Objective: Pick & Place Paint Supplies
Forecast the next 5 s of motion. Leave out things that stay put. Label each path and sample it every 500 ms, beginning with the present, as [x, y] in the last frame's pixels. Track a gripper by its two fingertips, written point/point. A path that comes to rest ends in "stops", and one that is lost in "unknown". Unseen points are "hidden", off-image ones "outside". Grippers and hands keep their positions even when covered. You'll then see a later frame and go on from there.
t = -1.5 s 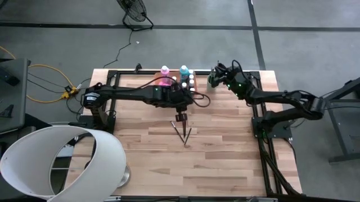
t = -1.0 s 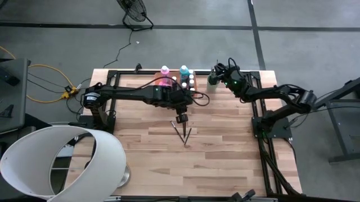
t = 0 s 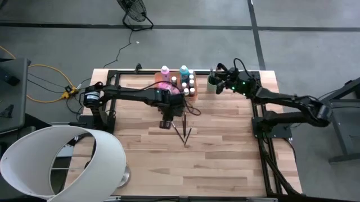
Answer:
black paintbrush with silver ferrule: [178, 132] [178, 132] [178, 132] [178, 132] [178, 132] [178, 132] [179, 125] [192, 118] [202, 112] [207, 111] [207, 111]
thin brown paintbrush: [188, 134] [188, 134] [188, 134] [188, 134] [188, 134] [188, 134] [191, 134] [205, 135] [216, 136] [225, 138] [233, 140]
robot's left gripper: [174, 115]/[173, 118] [172, 117]/[170, 119] [173, 119]/[170, 121] [172, 120]/[170, 122] [172, 121]/[169, 123] [169, 123]/[168, 123] [171, 114]/[171, 114] [182, 103]/[182, 103] [198, 95]/[198, 95] stops
robot's right gripper: [211, 76]/[215, 73] [211, 82]/[214, 79] [210, 84]/[213, 81] [210, 84]/[213, 81] [210, 84]/[213, 81] [210, 84]/[213, 81] [208, 90]/[209, 87] [205, 100]/[206, 97] [204, 107]/[204, 106] [202, 105]/[202, 104] [201, 102]/[201, 102]

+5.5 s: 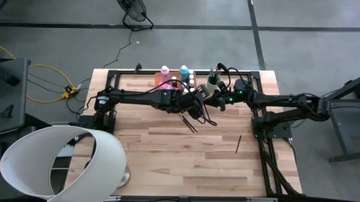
black paintbrush with silver ferrule: [206, 110] [211, 93] [214, 82] [213, 81] stops
robot's left gripper: [201, 94]/[201, 95] [193, 86]/[192, 90] [189, 100]/[190, 105] [190, 104]/[191, 108] [189, 105]/[190, 109] [190, 104]/[191, 108] [192, 103]/[192, 108] [191, 110]/[190, 114] [189, 104]/[188, 108] [175, 104]/[174, 108] [172, 104]/[172, 109]
robot's right gripper: [201, 102]/[201, 102] [204, 87]/[204, 87] [217, 67]/[217, 67] [216, 65]/[216, 65] [214, 69]/[218, 68] [216, 81]/[218, 80] [217, 108]/[219, 109] [223, 123]/[225, 124] [235, 125]/[237, 126] [245, 131]/[247, 132] [248, 134]/[249, 134]

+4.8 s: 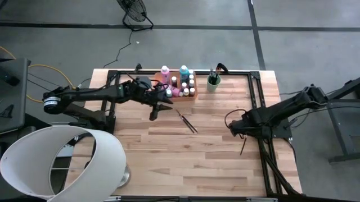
thin brown paintbrush: [244, 144] [244, 144] [244, 144] [244, 144] [244, 144] [244, 144] [244, 144] [244, 144] [242, 141] [236, 140] [228, 139]
robot's right gripper: [247, 133]/[249, 133] [244, 135]/[248, 136] [232, 132]/[240, 136] [237, 129]/[244, 132] [237, 132]/[244, 135] [251, 140]/[253, 141] [252, 142]/[252, 142] [247, 141]/[247, 141] [244, 136]/[244, 136] [236, 132]/[236, 132] [232, 134]/[232, 134]

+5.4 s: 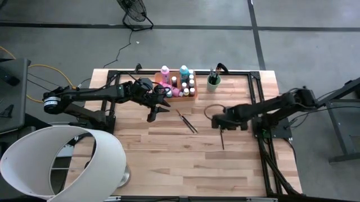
robot's right gripper: [225, 127]/[227, 127] [211, 123]/[218, 124] [208, 125]/[213, 125] [207, 123]/[211, 122] [211, 124]/[215, 122] [211, 125]/[215, 124] [214, 127]/[218, 126] [212, 127]/[216, 126] [222, 127]/[226, 126] [228, 129]/[232, 130] [227, 131]/[230, 131]

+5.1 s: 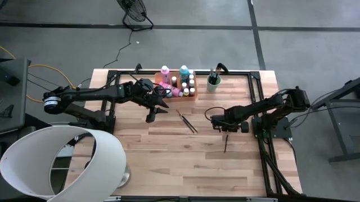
thin brown paintbrush: [227, 141] [223, 139] [217, 118] [215, 86] [215, 73] [214, 74] [214, 77] stops
robot's left gripper: [169, 108]/[168, 112] [169, 108]/[168, 112] [169, 108]/[168, 112] [169, 107]/[168, 112] [168, 106]/[168, 110] [168, 101]/[169, 105] [170, 107]/[171, 110] [176, 110]/[176, 114] [179, 110]/[178, 113] stops
robot's right gripper: [227, 131]/[229, 131] [227, 132]/[227, 132] [217, 112]/[217, 112] [218, 71]/[219, 71] [220, 61]/[220, 61] [214, 65]/[216, 64] [208, 79]/[213, 77] [213, 80]/[217, 77] [213, 82]/[218, 79] stops

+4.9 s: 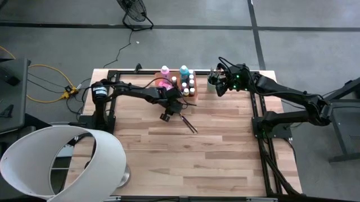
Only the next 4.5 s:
long paintbrush with gold ferrule: [187, 121] [187, 121] [188, 120] [196, 115] [201, 110] [206, 105] [209, 101] [211, 101] [211, 101] [215, 91]
robot's left gripper: [178, 109]/[177, 112] [177, 111]/[175, 114] [176, 113]/[176, 114] [181, 108]/[181, 108] [188, 90]/[188, 90] [196, 86]/[196, 86] [200, 87]/[200, 87] [203, 87]/[203, 87] [203, 87]/[203, 87] [202, 83]/[200, 86]
robot's right gripper: [214, 84]/[219, 80] [214, 84]/[218, 81] [214, 84]/[218, 81] [211, 92]/[214, 88] [209, 98]/[211, 94] [204, 97]/[206, 93] [205, 97]/[206, 93] [204, 99]/[205, 95] [204, 96]/[204, 96] [205, 90]/[205, 89]

